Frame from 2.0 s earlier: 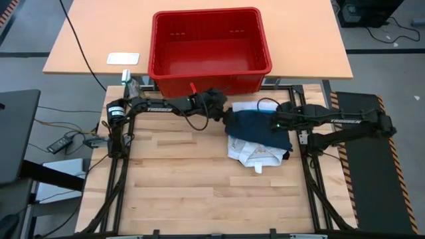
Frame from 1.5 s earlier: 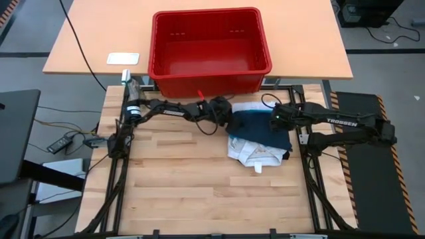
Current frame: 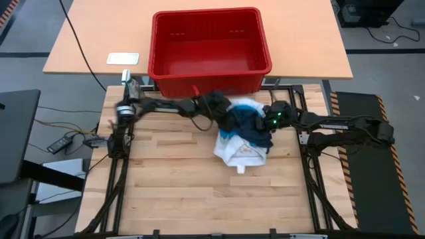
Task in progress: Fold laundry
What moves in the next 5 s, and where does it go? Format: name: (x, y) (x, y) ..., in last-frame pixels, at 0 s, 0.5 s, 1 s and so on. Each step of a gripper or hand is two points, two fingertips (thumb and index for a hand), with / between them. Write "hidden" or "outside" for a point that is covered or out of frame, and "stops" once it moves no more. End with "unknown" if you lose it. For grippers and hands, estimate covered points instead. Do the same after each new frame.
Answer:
stack of folded clothes: (242, 133) (225, 86) (210, 47) (208, 47) (208, 53) (207, 60) (205, 61) stops
hand on the left: outside outside outside (184, 189)/(180, 181) (187, 195)/(183, 185) (189, 201)/(185, 188) (180, 215)/(175, 203) (168, 232)/(161, 220) outside outside outside
hand on the right: outside outside outside (232, 191)/(234, 183) (229, 193)/(233, 185) (227, 194)/(231, 186) (234, 208)/(238, 199) (243, 226)/(246, 216) outside outside outside
robot's left gripper: (238, 127)/(240, 128) (222, 86)/(223, 88) (196, 32)/(198, 33) (194, 51)/(197, 51) (181, 52)/(192, 56) (201, 52)/(208, 59) (180, 50)/(191, 52) (186, 34)/(195, 41) (210, 61)/(214, 72) (200, 100)/(202, 106) (179, 125)/(179, 130)
robot's right gripper: (248, 129)/(249, 130) (235, 90)/(236, 90) (216, 36)/(218, 36) (217, 52)/(219, 53) (224, 45)/(235, 48) (212, 53)/(219, 54) (229, 50)/(234, 51) (220, 41)/(223, 40) (225, 67)/(225, 67) (239, 110)/(239, 110) (245, 128)/(245, 128)

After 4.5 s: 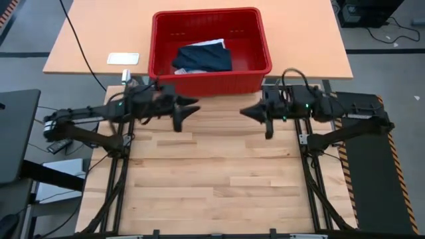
robot's left gripper: (200, 100)/(202, 106) (179, 125)/(179, 130) (165, 125)/(165, 126) (164, 130)/(164, 131) (164, 132)/(164, 133) (166, 135)/(166, 136) stops
robot's right gripper: (239, 110)/(239, 110) (245, 128)/(245, 128) (255, 132)/(255, 132) (261, 134)/(261, 134) (264, 132)/(264, 132) stops

